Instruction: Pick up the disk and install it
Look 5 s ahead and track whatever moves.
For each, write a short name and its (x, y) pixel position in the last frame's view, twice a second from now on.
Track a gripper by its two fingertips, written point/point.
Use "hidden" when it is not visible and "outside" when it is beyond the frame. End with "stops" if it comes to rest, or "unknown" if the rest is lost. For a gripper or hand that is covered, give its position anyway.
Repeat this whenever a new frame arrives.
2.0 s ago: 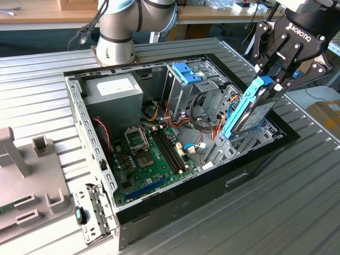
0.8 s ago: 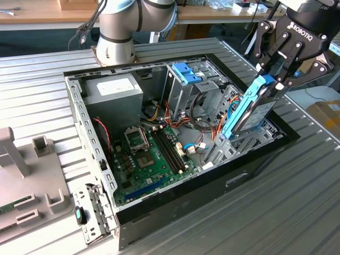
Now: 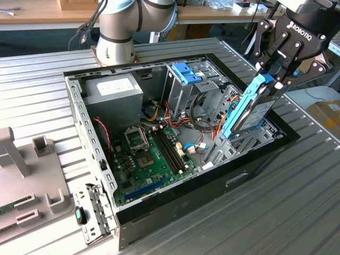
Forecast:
hard disk in blue caddy: (254, 104) (253, 102) (253, 99) (254, 98) (255, 96) (256, 95) (257, 95) stops
gripper: (256, 81)/(265, 91) (257, 79)/(266, 89) (258, 77)/(268, 87) (259, 76)/(268, 86) (260, 74)/(270, 85) (263, 73)/(273, 83) (264, 72)/(275, 82) (263, 73)/(273, 83) (263, 72)/(273, 83) (263, 74)/(273, 85) (263, 75)/(273, 86)

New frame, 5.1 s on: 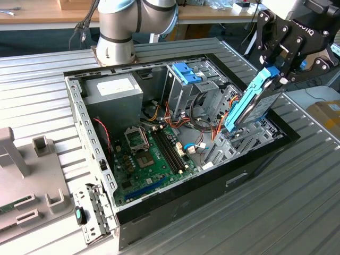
hard disk in blue caddy: (258, 97) (259, 97) (260, 97) (261, 98) (265, 95) (269, 93) (272, 91) (276, 88) (275, 91) (269, 97) (265, 101)
gripper: (263, 76)/(274, 86) (264, 77)/(274, 88) (263, 79)/(273, 90) (268, 72)/(279, 82) (276, 60)/(287, 71) (282, 49)/(294, 61) (285, 52)/(298, 63) (286, 61)/(298, 72) (282, 67)/(294, 79) (276, 75)/(288, 86) (269, 79)/(279, 90)

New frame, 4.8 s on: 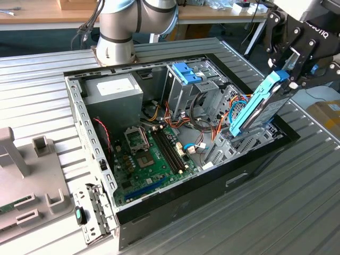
hard disk in blue caddy: (266, 101) (263, 102) (261, 103) (258, 104) (256, 105) (254, 107) (252, 109) (249, 114) (247, 116) (245, 120) (242, 124)
gripper: (271, 79)/(282, 90) (267, 81)/(277, 92) (263, 80)/(274, 91) (262, 83)/(272, 93) (261, 84)/(271, 95) (259, 87)/(269, 97) (256, 91)/(266, 101) (252, 97)/(261, 108) (250, 101)/(259, 111) (248, 103)/(257, 114) (243, 111)/(251, 121)

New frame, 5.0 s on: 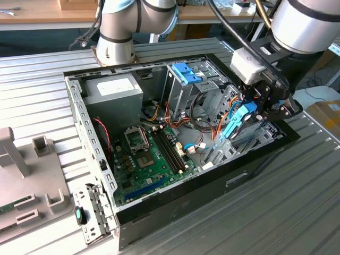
hard disk in blue caddy: (242, 124) (238, 130) (233, 137) (229, 141) stops
gripper: (243, 111)/(251, 121) (239, 118)/(247, 128) (237, 115)/(249, 130) (237, 115)/(249, 130) (239, 113)/(251, 128) (243, 106)/(256, 121) (244, 106)/(257, 121) (245, 106)/(257, 121) (246, 105)/(258, 120) stops

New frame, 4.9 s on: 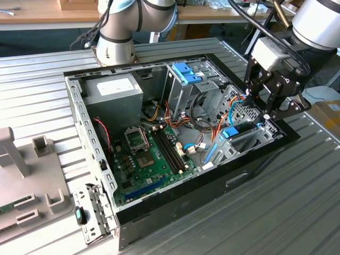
gripper: (248, 106)/(260, 120) (248, 106)/(260, 120) (248, 106)/(260, 120) (250, 105)/(262, 120) (251, 104)/(263, 119) (253, 104)/(266, 118) (257, 102)/(270, 116) (258, 102)/(271, 115) (260, 101)/(274, 114) (260, 101)/(274, 113) (261, 100)/(276, 112)

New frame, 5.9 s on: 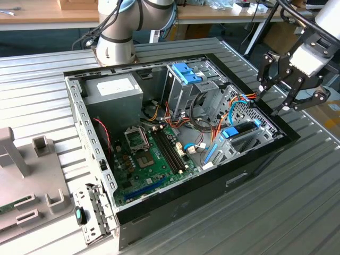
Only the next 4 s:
gripper: (261, 99)/(276, 111) (258, 96)/(272, 108) (256, 94)/(271, 106) (257, 93)/(272, 104) (257, 92)/(272, 103) (257, 92)/(273, 102) (256, 94)/(272, 102) stops

